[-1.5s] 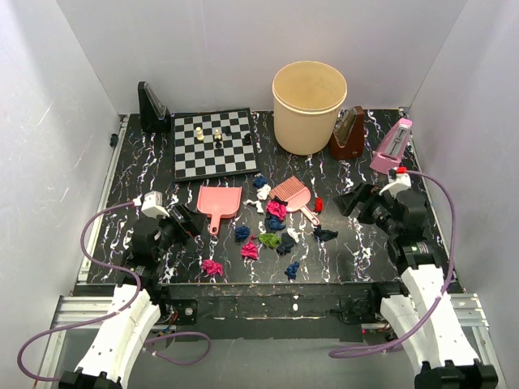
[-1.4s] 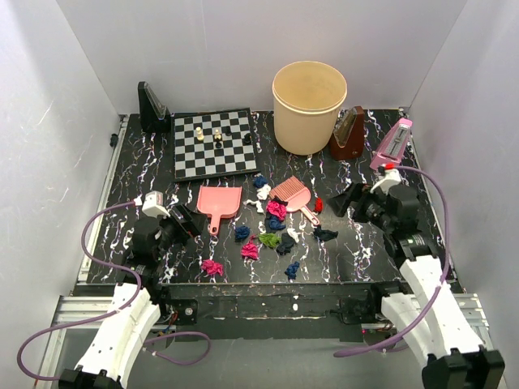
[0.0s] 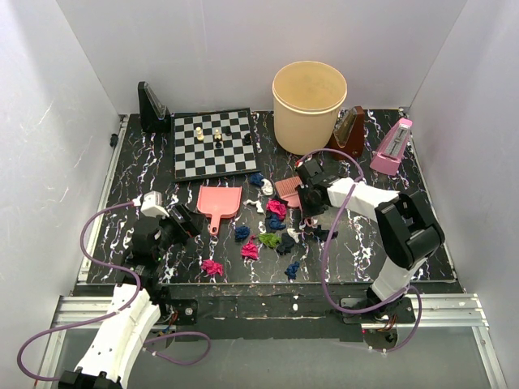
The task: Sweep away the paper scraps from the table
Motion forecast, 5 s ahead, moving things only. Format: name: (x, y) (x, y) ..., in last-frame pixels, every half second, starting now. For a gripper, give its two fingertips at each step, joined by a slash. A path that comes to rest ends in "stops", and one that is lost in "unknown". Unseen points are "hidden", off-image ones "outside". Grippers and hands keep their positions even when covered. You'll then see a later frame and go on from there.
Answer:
pink hand brush: (294, 195) (290, 196) (265, 214) (260, 223) (259, 224) (255, 225) (253, 216) (256, 192) (260, 185) (260, 179) (272, 188)
blue paper scrap: (242, 233) (242, 233) (241, 234) (236, 237) (236, 237) (233, 238) stops
thin white paper scrap: (255, 205) (254, 205) (250, 204) (245, 202) (244, 201) (244, 201) (245, 200) hidden (249, 199) stops
robot's left gripper: (181, 222)/(203, 214) (193, 213)/(209, 202) (228, 217)/(240, 204) (224, 217)/(237, 205) (215, 224)/(231, 213) (214, 226)/(230, 215) (212, 222)/(230, 212) (213, 213)/(230, 202) (235, 198)/(245, 189) (250, 180)/(251, 180) (263, 190)/(264, 190)
robot's right gripper: (305, 215)/(309, 215) (305, 206)/(309, 206) (276, 218)/(279, 217) (265, 221)/(277, 218) (267, 217)/(276, 218) (264, 218)/(273, 219) (266, 215)/(266, 215) (274, 186)/(274, 186) (276, 179)/(276, 179) (274, 180)/(279, 184) (276, 197)/(287, 195)

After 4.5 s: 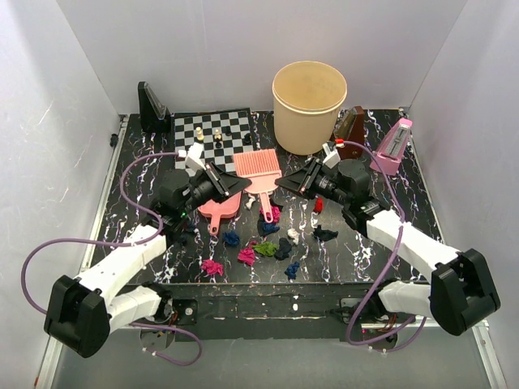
pink hand brush: (259, 178) (271, 187) (277, 195) (279, 186) (281, 170) (280, 163) (275, 163) (280, 171) (285, 189) (284, 195) (283, 198)
robot's left gripper: (249, 181)/(250, 180) (262, 190)/(263, 189) (267, 197)/(268, 196) (253, 190)/(265, 190) (250, 188)/(258, 186) (242, 176)/(251, 175) (250, 176)/(251, 176) (254, 180)/(255, 180) (259, 194)/(260, 194) stops
robot's right gripper: (276, 180)/(277, 182) (275, 195)/(286, 194) (278, 205)/(279, 204) (282, 197)/(283, 197) (278, 181)/(278, 181) (276, 169)/(276, 169) (271, 170)/(271, 170) (276, 176)/(277, 176) (281, 192)/(281, 191) (279, 193)/(279, 193) (278, 194)/(278, 194)

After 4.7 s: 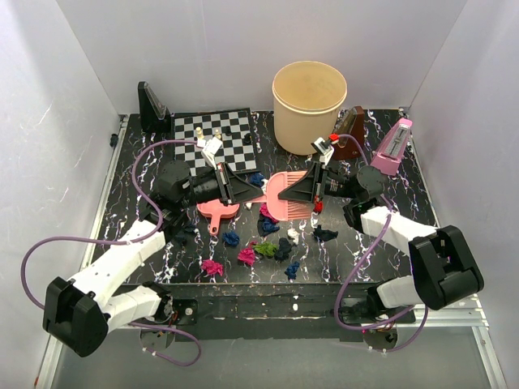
pink hand brush: (283, 196) (283, 199) (284, 200) (283, 199) (280, 201) (207, 184) (170, 199) (147, 208) (128, 204) (127, 202) (146, 199)
pink dustpan: (219, 206) (219, 206) (219, 206) (219, 206) (219, 206) (219, 206) (219, 206) (219, 206) (219, 206) (219, 201) (260, 185)
robot's left gripper: (262, 192)/(263, 192) (259, 198)/(262, 198) (258, 202)/(260, 202) (260, 203)/(261, 203) (259, 205)/(259, 205) (198, 195)/(199, 195) (164, 211)/(165, 210) (148, 220)/(149, 218) (129, 214)/(131, 213) (125, 217)/(126, 216) (143, 210)/(145, 209)
robot's right gripper: (278, 194)/(278, 194) (279, 197)/(279, 197) (279, 198)/(279, 198) (278, 198)/(278, 197) (279, 198)/(277, 197) (280, 193)/(293, 194) (245, 203)/(273, 200) (223, 211)/(246, 209) (204, 220)/(225, 217) (215, 221)/(221, 221) (251, 194)/(258, 193)

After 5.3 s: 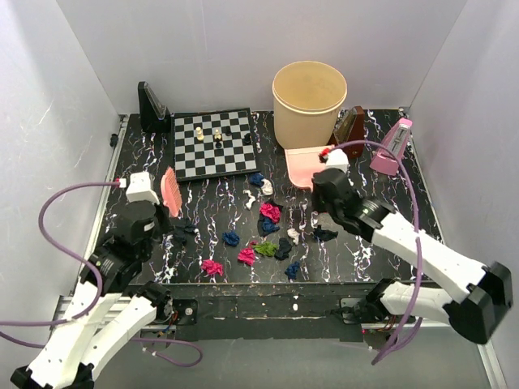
pink hand brush: (170, 196) (154, 189) (166, 222) (190, 213) (197, 216) (196, 236) (202, 249) (213, 242) (224, 235) (246, 258) (243, 260)
pink dustpan: (310, 169) (324, 184) (326, 189) stops
pink paper scrap: (212, 267) (212, 267) (212, 267) (212, 267) (212, 267) (213, 267) (217, 266) (225, 264) (234, 261) stops
black paper scrap: (183, 231) (183, 231) (183, 231) (203, 229) (215, 228) (215, 228) (215, 228) (215, 227) (216, 226) hidden hidden
robot's left gripper: (164, 207)/(166, 207) (149, 206)/(151, 206) (174, 222)/(175, 222) (206, 216)/(207, 216) (197, 215)/(199, 214) (187, 237)/(189, 237) (200, 244)/(202, 243) (213, 236)/(215, 235) (212, 226)/(214, 226) (237, 257)/(239, 257) (235, 253)/(236, 254)
robot's right gripper: (312, 195)/(318, 195) (326, 208)/(332, 208) (325, 214)/(331, 214) stops

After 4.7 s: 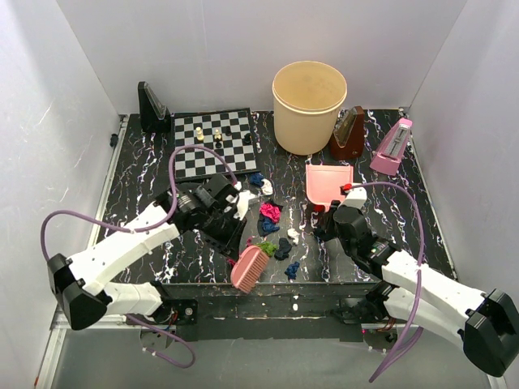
pink hand brush: (247, 264) (242, 259) (255, 253) (270, 250) (289, 260) (280, 241) (312, 229) (338, 221) (283, 211) (300, 194) (295, 186)
pink dustpan: (328, 188) (328, 189) (328, 189) (328, 189) (339, 181) (345, 184) (353, 176) (361, 169) (362, 170) (358, 172) (344, 189)
pink paper scrap: (235, 260) (234, 258) (232, 252) (230, 246) stops
pink paper scrap: (251, 250) (251, 250) (255, 242) hidden (257, 233) (252, 231) (247, 228) (243, 225) (241, 225) (238, 225) (235, 225)
pink paper scrap: (270, 212) (270, 212) (270, 212) (270, 212) hidden (272, 211) (271, 210) (271, 208) (264, 208) (262, 206) (259, 207)
blue paper scrap: (270, 225) (270, 225) (271, 225) (272, 224) hidden hidden hidden (261, 218) (256, 217) (253, 217) (249, 217)
blue paper scrap: (292, 270) (292, 270) (292, 270) (292, 270) hidden hidden hidden (277, 243) (270, 251) stops
white paper scrap: (294, 235) (294, 235) (294, 235) (294, 235) hidden hidden hidden (287, 226) (270, 226) stops
green paper scrap: (267, 249) (267, 249) hidden (269, 241) (270, 245) (264, 239) (259, 236) (255, 234) (251, 236) (247, 237) (246, 237)
black paper scrap: (283, 249) (283, 249) (283, 249) hidden (281, 249) hidden hidden (266, 234) (261, 237) stops
black paper scrap: (325, 234) (325, 234) (325, 234) (325, 234) (325, 234) (325, 234) (325, 234) (325, 234) (282, 233) (273, 233) (275, 233)
red paper scrap: (319, 205) (319, 205) (319, 205) (319, 205) (319, 205) (319, 205) hidden hidden (296, 200) (289, 198) (283, 201)
robot's left gripper: (236, 259)/(238, 259) (234, 252)/(236, 253) (241, 233)/(242, 234) (260, 243)/(261, 244) (291, 255)/(292, 256) (273, 236)/(274, 236) (291, 222)/(293, 222) (328, 214)/(329, 214) (277, 207)/(279, 207) (290, 193)/(292, 193) (286, 188)/(287, 187)
robot's right gripper: (326, 213)/(332, 213) (326, 214)/(332, 214) (326, 214)/(332, 214) (326, 213)/(332, 214) (334, 206)/(340, 207) (341, 211)/(348, 212) (348, 204)/(354, 204) (354, 197)/(361, 198) (357, 198)/(364, 199) (352, 199)/(359, 200) (352, 205)/(358, 205)

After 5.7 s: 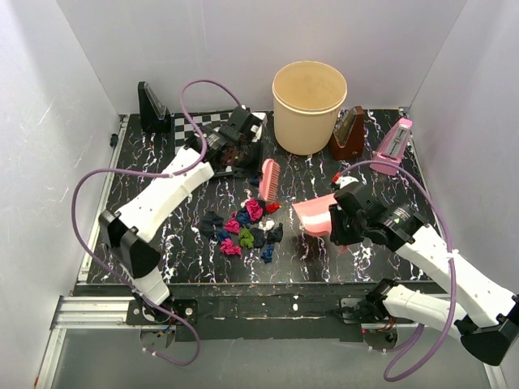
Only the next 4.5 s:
pink hand brush: (266, 178) (221, 178) (217, 197) (222, 206) (229, 210) (251, 217) (258, 198) (239, 196) (215, 196) (195, 197)
pink dustpan: (320, 218) (306, 263) (297, 269) (283, 266) (276, 264) (269, 248) (270, 232) (269, 212) (268, 193) (267, 169)
pink paper scrap: (233, 224) (233, 224) (233, 224) (233, 225) (234, 226) (251, 235) (252, 222) (249, 220) stops
pink paper scrap: (254, 209) (254, 209) (254, 209) (254, 209) (255, 209) (269, 222) (275, 211) (276, 192) (276, 172) (276, 147)
blue paper scrap: (222, 235) (222, 235) (222, 235) (222, 237) (225, 237) (239, 241) (235, 232) stops
blue paper scrap: (244, 217) (244, 217) (244, 217) (244, 217) (244, 218) (260, 227) (267, 210) (264, 207) (261, 209) (259, 210)
blue paper scrap: (268, 254) (268, 254) (268, 254) (264, 251) (260, 250) (259, 254) (266, 239) (264, 222) (263, 205) (261, 182)
white paper scrap: hidden (267, 187) (267, 187) (267, 187) (267, 187) hidden hidden hidden hidden (268, 198)
white paper scrap: (267, 224) (267, 224) (267, 224) (267, 224) (265, 224) hidden hidden hidden hidden (283, 160)
green paper scrap: (246, 237) (246, 237) (246, 237) (246, 237) (247, 237) (258, 241) (263, 226) (260, 209) (257, 192) (255, 169)
black paper scrap: (258, 237) (258, 237) (258, 237) (258, 237) (257, 236) (269, 241) (274, 225) (273, 209) (271, 191) (270, 169)
black paper scrap: (275, 233) (275, 233) (275, 233) (273, 233) (270, 233) hidden hidden hidden hidden (281, 173)
black paper scrap: (210, 224) (210, 224) (210, 224) (210, 230) (216, 234) (231, 241) (233, 220) stops
red paper scrap: (272, 207) (272, 207) (272, 207) (272, 207) (272, 207) hidden (270, 199) (278, 181) (284, 163) (289, 138)
robot's left gripper: (259, 176)/(261, 177) (216, 172)/(218, 172) (218, 193)/(219, 194) (227, 202)/(228, 203) (237, 205)/(239, 206) (256, 211)/(257, 212) (257, 196)/(259, 196) (241, 183)/(243, 184) (216, 183)/(218, 184) (196, 189)/(198, 189)
robot's right gripper: (332, 238)/(338, 236) (323, 280)/(328, 277) (315, 282)/(320, 279) (302, 279)/(307, 275) (294, 277)/(299, 273) (288, 263)/(292, 259) (289, 245)/(293, 242) (290, 238)/(295, 234) (290, 242)/(295, 238) (286, 191)/(291, 187)

